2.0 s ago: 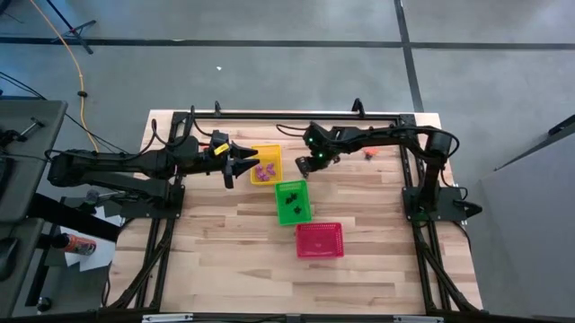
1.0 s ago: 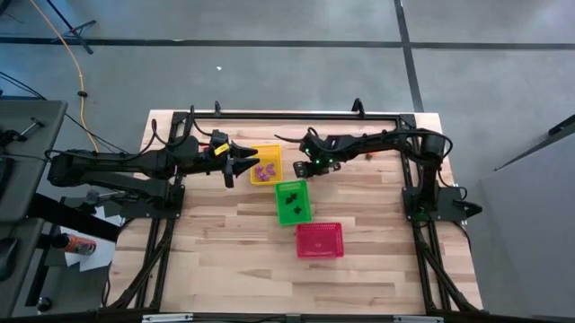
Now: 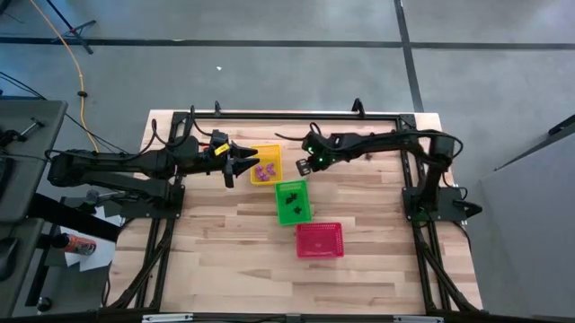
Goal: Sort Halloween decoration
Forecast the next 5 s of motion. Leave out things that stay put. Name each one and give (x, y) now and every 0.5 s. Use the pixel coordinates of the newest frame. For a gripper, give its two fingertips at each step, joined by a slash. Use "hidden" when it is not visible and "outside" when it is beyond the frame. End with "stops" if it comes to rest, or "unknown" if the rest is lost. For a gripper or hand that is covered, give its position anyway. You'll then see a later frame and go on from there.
black toy spider: hidden hidden (317, 149) (316, 150) (303, 150) (291, 183) hidden hidden hidden hidden (296, 203)
robot's left gripper: (258, 153)/(260, 160) (258, 152)/(260, 160) (258, 145)/(259, 155) (257, 143)/(259, 153) (255, 138)/(258, 147) (255, 137)/(258, 146) (255, 138)/(258, 147) (255, 138)/(258, 147) (255, 138)/(258, 147) (256, 142)/(259, 152) (257, 143)/(259, 153)
robot's right gripper: (311, 166)/(311, 166) (319, 149)/(319, 149) (323, 143)/(323, 143) (322, 148)/(322, 148) (313, 144)/(313, 144) (291, 186)/(291, 186) (293, 197)/(293, 197) (295, 203)/(296, 201) (298, 189)/(300, 179) (327, 157)/(331, 148) (331, 157)/(333, 147)

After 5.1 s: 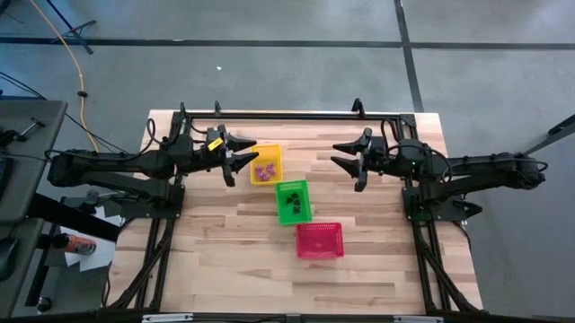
robot's left gripper: (257, 144)/(259, 153) (256, 142)/(260, 149) (219, 131)/(228, 132) (219, 146)/(227, 148) (218, 149)/(226, 151) (222, 151)/(223, 151) (221, 147)/(222, 147) (217, 143)/(223, 146) (211, 153)/(220, 156) stops

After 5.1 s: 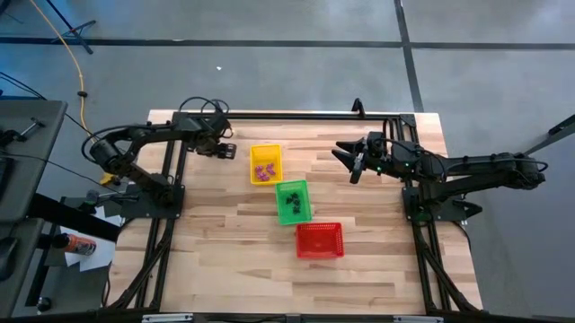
black toy spider: hidden hidden hidden hidden hidden hidden (261, 160) (267, 164) (267, 164) (288, 177) hidden
robot's left gripper: (213, 154)/(222, 156) (215, 156)/(224, 159) (218, 157)/(222, 158) (219, 157)/(220, 157) (224, 149)/(224, 149) (246, 124)/(246, 124) (263, 160)/(263, 160) (267, 165)/(267, 165) (267, 165)/(267, 165) (288, 178)/(288, 178) (293, 197)/(293, 197)

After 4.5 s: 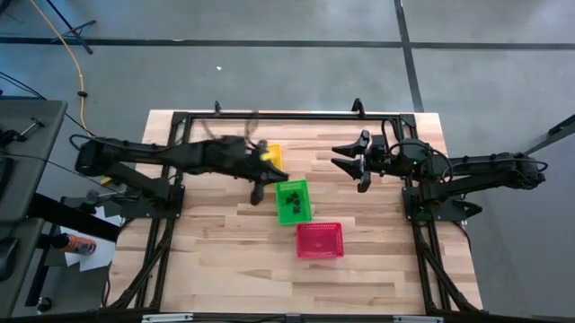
black toy spider: (288, 177) hidden hidden hidden hidden (290, 206) stops
robot's left gripper: (288, 178)/(288, 178) (293, 197)/(293, 197) (291, 203)/(291, 203) (292, 201)/(292, 204) (294, 195)/(294, 206) (295, 175)/(296, 187) (276, 150)/(278, 161) (266, 149)/(267, 160) stops
robot's right gripper: (332, 159)/(332, 149) (332, 159)/(332, 149) (332, 159)/(332, 150) (332, 159)/(332, 150) (332, 159)/(332, 150) (331, 160)/(332, 150) (331, 160)/(332, 150) (331, 160)/(332, 150) (331, 160)/(332, 150) (335, 143)/(336, 135) (355, 126)/(364, 123)

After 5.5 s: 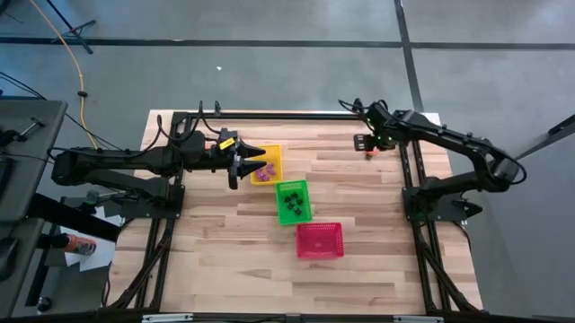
black toy spider: (368, 156) (368, 156) (368, 156) (368, 156) (365, 154) (360, 151) (343, 150) (333, 148) (332, 162) (331, 161) (325, 160)
robot's right gripper: (367, 148)/(376, 147) (366, 156)/(375, 158) (366, 153)/(375, 156) (367, 158)/(375, 161) (370, 159)/(370, 159) (369, 156)/(369, 156) (345, 153)/(345, 153) (335, 148)/(335, 148) (335, 162)/(335, 162) (335, 161)/(335, 161) (329, 160)/(329, 160)

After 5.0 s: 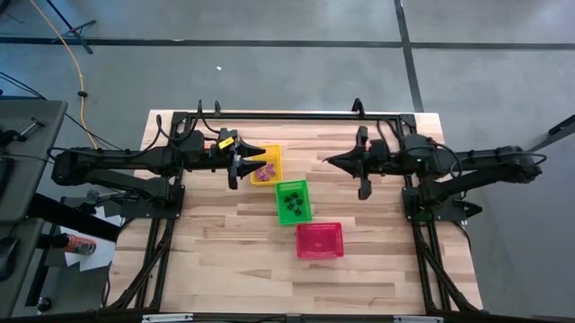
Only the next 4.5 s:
black toy spider: (325, 160) (301, 186) hidden hidden hidden (306, 192) stops
robot's right gripper: (329, 160)/(329, 160) (305, 185)/(305, 185) (300, 199)/(300, 199) (298, 201)/(298, 201) (298, 200)/(298, 200) (303, 204)/(304, 194) (329, 184)/(331, 171) (335, 165)/(337, 155) (340, 156)/(341, 143) (340, 156)/(341, 144)

